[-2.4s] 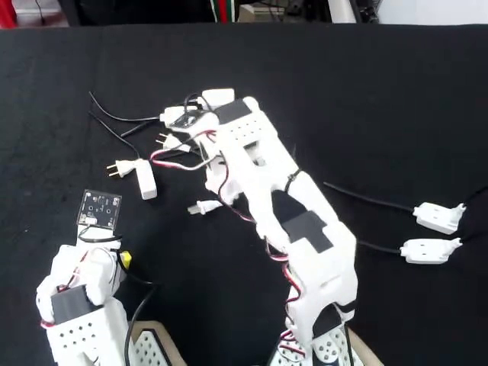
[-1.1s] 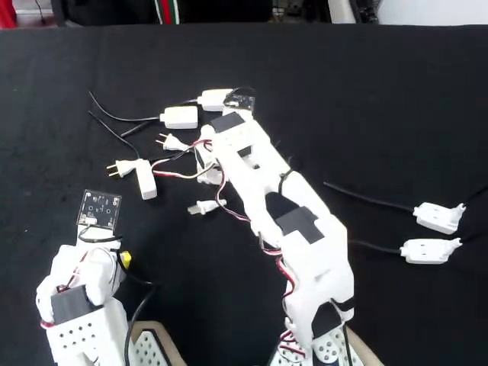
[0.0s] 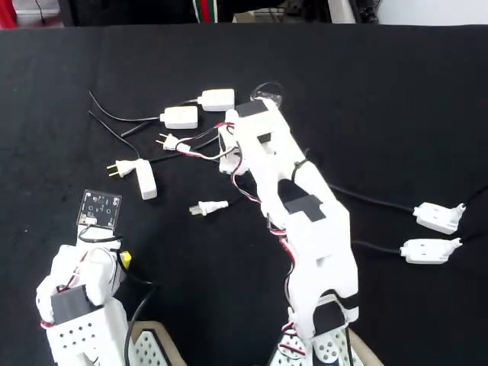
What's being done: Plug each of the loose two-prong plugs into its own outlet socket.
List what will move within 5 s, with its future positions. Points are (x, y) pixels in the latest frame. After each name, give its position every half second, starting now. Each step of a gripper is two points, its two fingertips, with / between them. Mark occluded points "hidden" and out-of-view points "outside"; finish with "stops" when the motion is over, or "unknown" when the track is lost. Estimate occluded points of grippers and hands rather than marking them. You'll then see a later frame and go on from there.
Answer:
white two-prong plug with black cord: (208, 207) (217, 208) (227, 210) (234, 211) (234, 211) (234, 211) hidden (241, 202) (258, 215) (265, 222) (256, 228)
right gripper: (239, 174)/(251, 172) (238, 170)/(250, 168) (237, 167)/(248, 163) (235, 168)/(246, 163) (228, 187)/(242, 182) (220, 198)/(233, 195) (210, 204)/(224, 201) (236, 198)/(249, 193) (250, 208)/(263, 203) (255, 213)/(268, 208) (244, 222)/(257, 216)

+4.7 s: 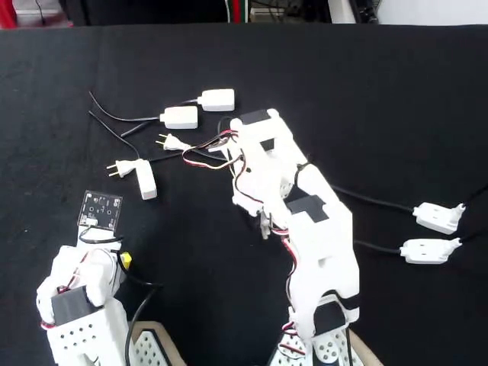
white two-prong plug with black cord: (265, 223) (250, 232) (245, 236) (245, 236) (245, 236) (245, 236) (245, 236) (245, 236) hidden hidden (247, 221)
right gripper: (255, 214)/(268, 209) (236, 228)/(250, 221) (233, 232)/(247, 224) (233, 232)/(247, 224) (233, 232)/(247, 224) (233, 232)/(247, 224) (233, 232)/(247, 224) (233, 236)/(248, 228) (231, 226)/(246, 218) (231, 217)/(245, 210) (237, 214)/(252, 207)

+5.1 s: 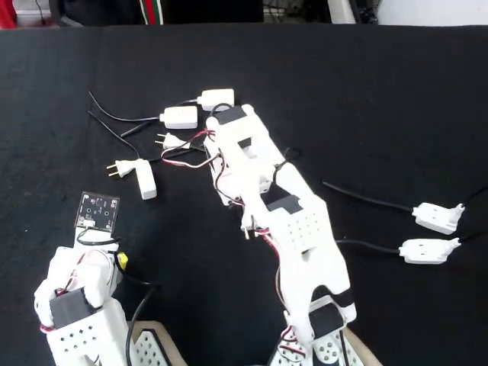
white two-prong plug with black cord: (247, 221) (225, 209) (225, 223) (233, 236) (235, 236) (235, 236) (229, 229) (222, 219) (230, 227) (240, 239) (239, 240)
right gripper: (239, 213)/(253, 207) (219, 206)/(234, 198) (216, 212)/(231, 205) (223, 221)/(238, 214) (225, 224)/(240, 217) (226, 225)/(241, 219) (221, 222)/(235, 215) (215, 218)/(227, 211) (221, 225)/(233, 217) (230, 234)/(242, 226) (230, 238)/(243, 230)

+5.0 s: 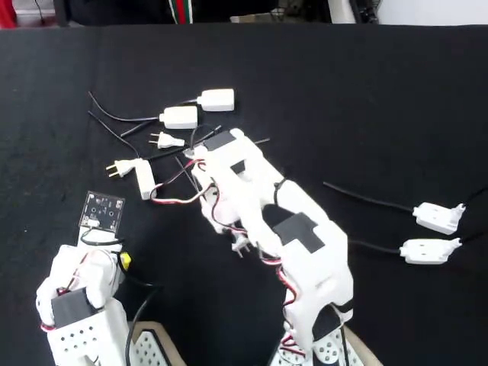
white two-prong plug with black cord: (239, 240) (235, 240) (229, 228) (216, 198) (207, 183) (208, 185) (201, 201) (206, 207) hidden hidden hidden
left gripper: (125, 258)/(115, 255) (125, 258)/(115, 255) (125, 258)/(115, 255) (140, 246)/(125, 242) (173, 219)/(146, 211) (196, 209)/(164, 194) (192, 217)/(172, 188) (192, 213)/(170, 188) (169, 224)/(150, 207) (146, 235)/(131, 225) (121, 239)/(104, 235)
right gripper: (230, 238)/(243, 230) (226, 238)/(239, 230) (221, 228)/(233, 220) (210, 200)/(222, 194) (202, 185)/(214, 180) (201, 186)/(214, 182) (191, 199)/(205, 193) (194, 205)/(205, 197) (203, 202)/(214, 195) (211, 199)/(222, 193) (218, 189)/(228, 184)

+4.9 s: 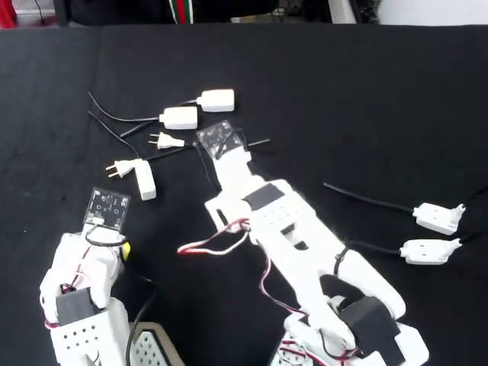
white outlet socket with black cord: (146, 179) (146, 179) (146, 179) (146, 179) (143, 184) (150, 210) (154, 231) (153, 242) (152, 251) stops
left gripper: (127, 244)/(115, 239) (112, 208)/(84, 206) (136, 180)/(102, 179) (158, 171)/(124, 172) (156, 172)/(131, 174) (164, 203)/(142, 200) (164, 233)/(147, 222) (154, 252)/(144, 234) (145, 264)/(140, 241) (146, 246)/(130, 234) (150, 241)/(135, 234)
right gripper: (218, 196)/(229, 191) (249, 171)/(260, 167) (271, 162)/(282, 159) (271, 162)/(283, 159) (271, 162)/(283, 159) (271, 162)/(283, 159) (274, 162)/(285, 159) (278, 161)/(289, 158) stops

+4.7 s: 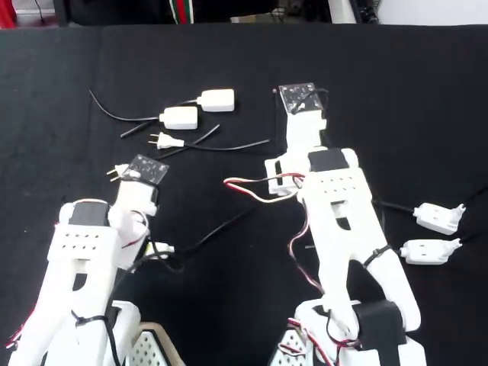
white outlet socket with black cord: (152, 251) (151, 252) (155, 262) (154, 259) (150, 245) (138, 200) (141, 195) (141, 197) (142, 206) (160, 213) (176, 202)
left gripper: (149, 248)/(133, 236) (151, 237)/(135, 232) (151, 197)/(133, 190) (164, 266)/(149, 248) (160, 255)/(144, 237) (146, 209)/(131, 193) (144, 197)/(125, 191) (156, 181)/(127, 199) (149, 185)/(128, 196) (173, 191)/(152, 191) (196, 190)/(174, 182)

